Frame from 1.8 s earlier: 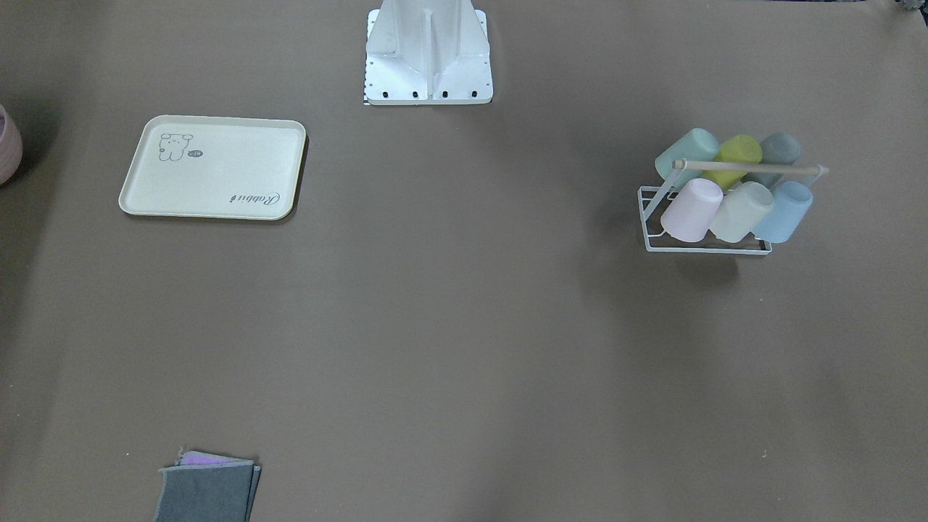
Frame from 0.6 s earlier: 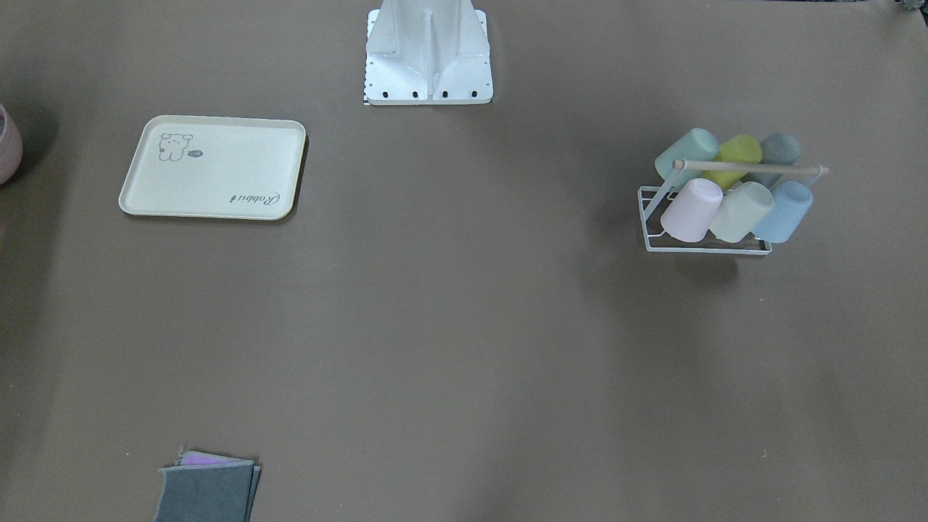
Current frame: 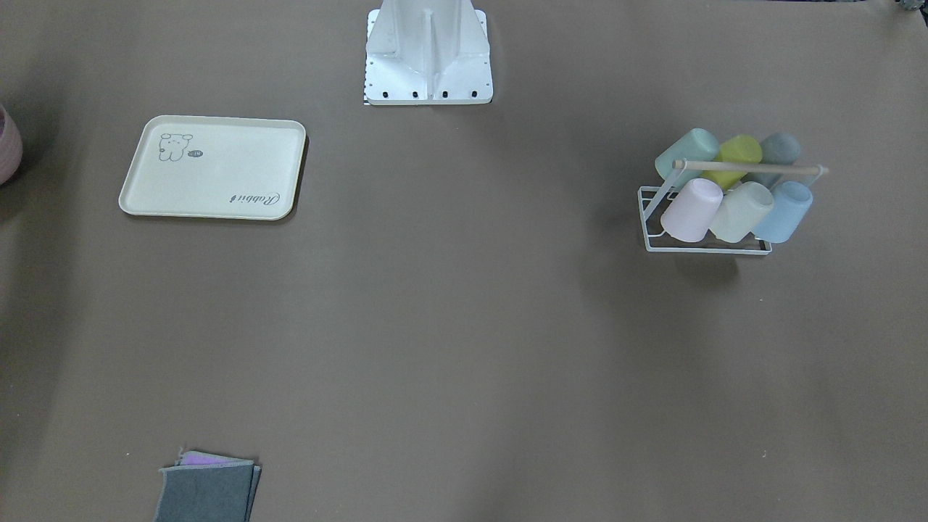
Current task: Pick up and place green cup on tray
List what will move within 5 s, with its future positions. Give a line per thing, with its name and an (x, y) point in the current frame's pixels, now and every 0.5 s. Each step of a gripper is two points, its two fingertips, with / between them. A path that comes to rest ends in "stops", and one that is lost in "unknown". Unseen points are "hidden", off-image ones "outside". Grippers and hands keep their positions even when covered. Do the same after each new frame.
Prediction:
robot's left gripper: outside outside outside/(925, 180) outside/(867, 176) (899, 169)/(831, 160) (879, 166)/(812, 155) (833, 167)/(766, 151) (761, 165)/(700, 145) (717, 154)/(663, 131) (692, 150)/(643, 127) (672, 139)/(630, 117)
robot's right gripper: outside outside (6, 174)/outside (35, 159)/outside (66, 156)/(14, 152) (101, 160)/(50, 155) (127, 167)/(78, 163) (141, 168)/(94, 165) (144, 169)/(101, 167) (142, 168)/(104, 165) (138, 170)/(113, 169)

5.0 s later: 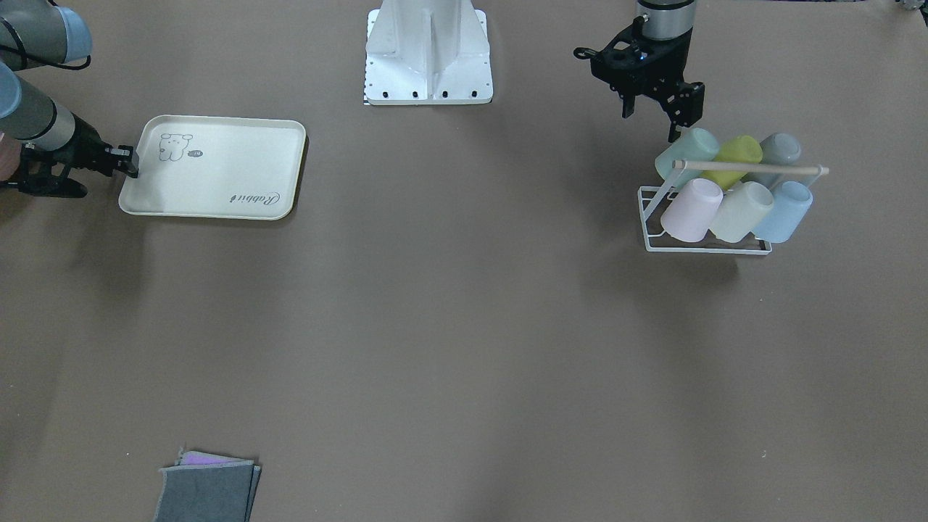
white rabbit-print tray: (213, 168) (211, 167) (210, 167) (211, 166) (211, 166) (208, 167) (196, 172) (201, 178) (217, 184) (233, 190) (275, 190)
robot's left gripper: (672, 139)/(630, 117) (656, 137)/(623, 113) (640, 135)/(618, 111) (639, 134)/(629, 110) (640, 134)/(640, 108) (655, 132)/(662, 107) (666, 144)/(684, 117) (666, 152)/(688, 126) (669, 161)/(694, 136) (672, 166)/(697, 142) (674, 171)/(701, 147)
robot's right gripper: (138, 170)/(113, 169) (137, 172)/(119, 171) (136, 172)/(125, 171) (133, 171)/(129, 171) (134, 171)/(130, 170) (131, 168)/(128, 168) (116, 167)/(113, 167) (93, 163)/(90, 163) (84, 165)/(82, 165) (118, 180)/(116, 180) (187, 187)/(185, 187)

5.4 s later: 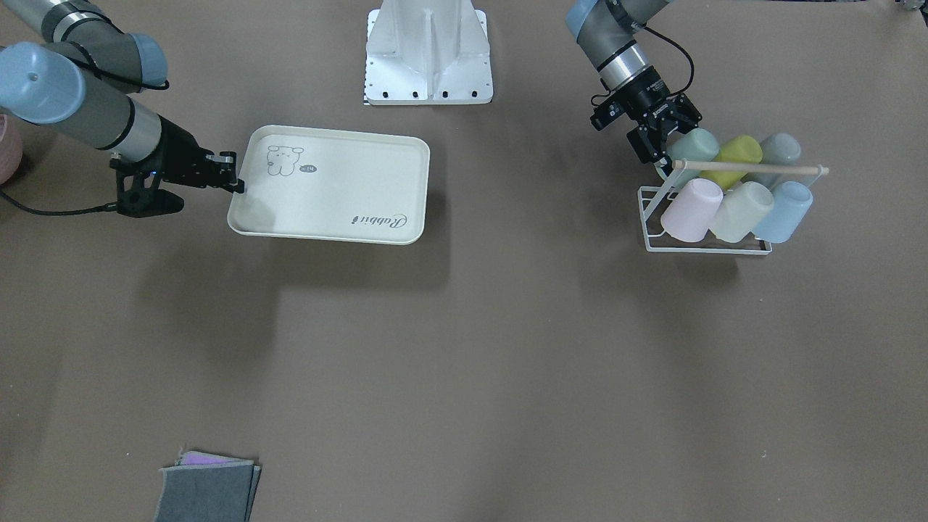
white rabbit-print tray: (331, 184) (384, 179) (429, 186) (451, 193) (466, 198) (477, 203) stops
mint green cup: (686, 155) (687, 156) (688, 158) (689, 159) (690, 159) (690, 160) (690, 160) (691, 160) (692, 158) (695, 148) (697, 138)
robot's left gripper: (676, 175)/(702, 151) (678, 177)/(703, 155) (681, 178)/(703, 160) (681, 180)/(703, 161) (682, 182)/(703, 165) (682, 185)/(703, 168) (682, 187)/(704, 170) (682, 188)/(702, 172) (683, 185)/(702, 171) (682, 180)/(700, 166) (688, 165)/(706, 152)
robot's right gripper: (244, 186)/(242, 186) (298, 186)/(295, 187) (343, 198)/(340, 199) (373, 214)/(371, 214) (390, 214)/(387, 215) (395, 212)/(392, 213) (389, 216)/(357, 222) (330, 219)/(282, 232) (206, 241)/(156, 266) (97, 234)/(42, 258) (51, 196)/outside

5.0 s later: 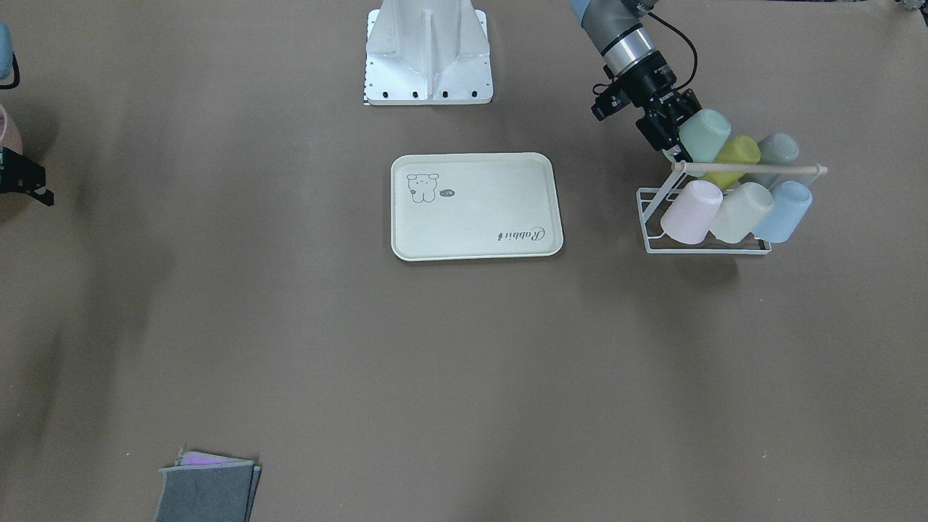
mint green cup: (697, 138) (703, 126) (696, 118) (667, 122) (637, 125) (608, 130) (579, 138) (550, 146) (517, 163) (494, 181) (475, 198)
robot's left gripper: (689, 165)/(706, 151) (698, 153)/(715, 139) (695, 138)/(709, 126) (673, 138)/(681, 131) (631, 138)/(630, 137) (601, 141)/(586, 142) (584, 150)/(560, 148) (558, 162)/(528, 156) (527, 180)/(494, 173) (505, 198)/(472, 192) (488, 214)/(456, 209)
robot's right gripper: (49, 196)/outside outside outside outside outside outside outside outside stops

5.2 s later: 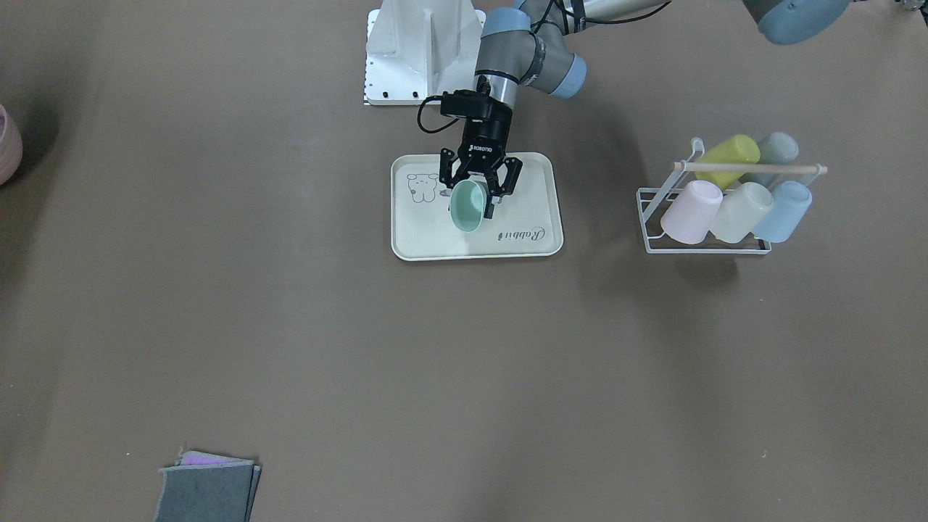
robot's left gripper: (485, 218)/(453, 212) (481, 222)/(450, 216) (481, 221)/(448, 215) (481, 219)/(446, 212) (481, 219)/(446, 211) (482, 218)/(444, 210) (482, 217)/(443, 209) (481, 213)/(442, 203) (487, 213)/(448, 200) (494, 213)/(454, 200) (492, 207)/(446, 191)

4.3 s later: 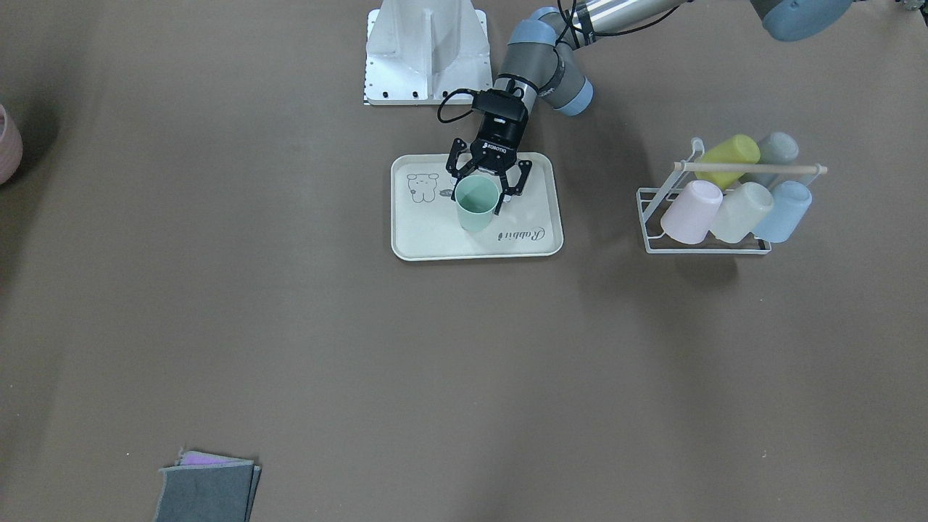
robot's left gripper: (493, 213)/(454, 200) (495, 210)/(450, 195) (490, 201)/(443, 183) (495, 190)/(446, 171) (507, 183)/(454, 162) (544, 219)/(483, 195) (697, 284)/(622, 256) (876, 301)/(809, 279) outside outside outside

